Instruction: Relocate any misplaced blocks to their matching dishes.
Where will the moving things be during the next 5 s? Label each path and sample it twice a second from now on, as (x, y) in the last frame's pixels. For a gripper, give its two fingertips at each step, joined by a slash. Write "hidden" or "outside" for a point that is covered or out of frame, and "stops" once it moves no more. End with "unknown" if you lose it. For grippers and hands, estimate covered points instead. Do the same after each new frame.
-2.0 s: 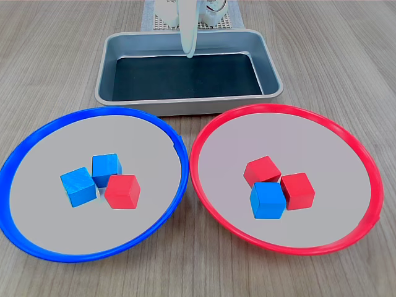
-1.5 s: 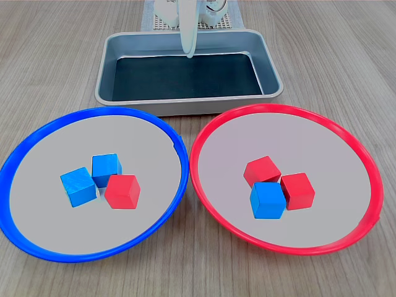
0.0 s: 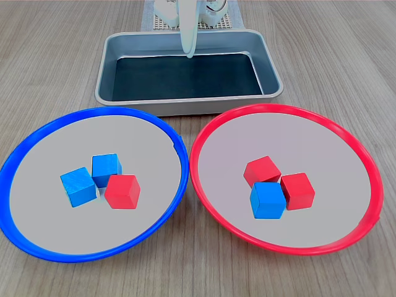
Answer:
red cube: (123, 192) (123, 192) (123, 192) (123, 192) (123, 192) (123, 192) (123, 192) (121, 190) (176, 160) (246, 123) (269, 130)
white robot gripper: (187, 53)/(189, 57) (176, 78)/(180, 73) (166, 103)/(170, 88) (155, 130)/(159, 106) (139, 164)/(146, 135) (123, 199)/(133, 163) (115, 211)/(128, 176) (108, 208)/(125, 178) (168, 177)/(174, 150) (246, 139)/(236, 116) (273, 146)/(258, 124)

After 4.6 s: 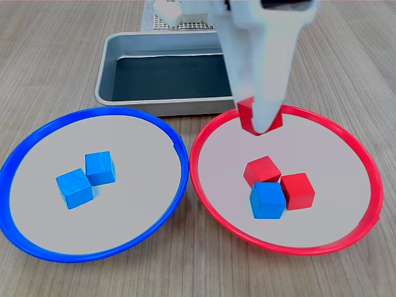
red cube: (260, 115) (271, 134) (283, 153) (283, 160) (281, 163) (281, 163) (282, 163) (285, 163) (290, 162) (294, 162) (294, 162)
blue cube: (268, 200) (267, 202) (267, 203) (267, 203) (267, 203) (267, 203) (267, 203) (267, 203) (267, 203) (265, 200) (262, 193)
red cube: (262, 173) (261, 176) (260, 178) (259, 179) (259, 179) (259, 179) (261, 178) (268, 176) (271, 176) (274, 174) (272, 166)
white robot gripper: (261, 131)/(249, 110) (277, 150)/(261, 127) (292, 169)/(273, 145) (300, 167)/(268, 142) (295, 164)/(251, 137) (258, 192)/(225, 157) (276, 215)/(238, 174) (286, 224)/(248, 189) (283, 223)/(251, 188) (277, 220)/(255, 186) (268, 214)/(257, 179)

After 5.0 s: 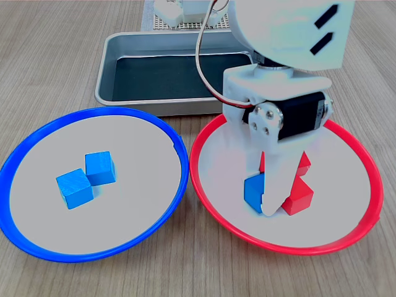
blue cube: (262, 193) (270, 144) (160, 146) (112, 168) (122, 188) (123, 198) stops
white robot gripper: (268, 214)/(257, 179) (279, 165)/(259, 132) (158, 167)/(159, 136) (107, 189)/(118, 157) (122, 207)/(128, 173) (138, 192)/(137, 161) (164, 114)/(166, 99) (189, 46)/(190, 46) (199, 38)/(200, 44) (204, 50)/(205, 55) (202, 52)/(204, 57)

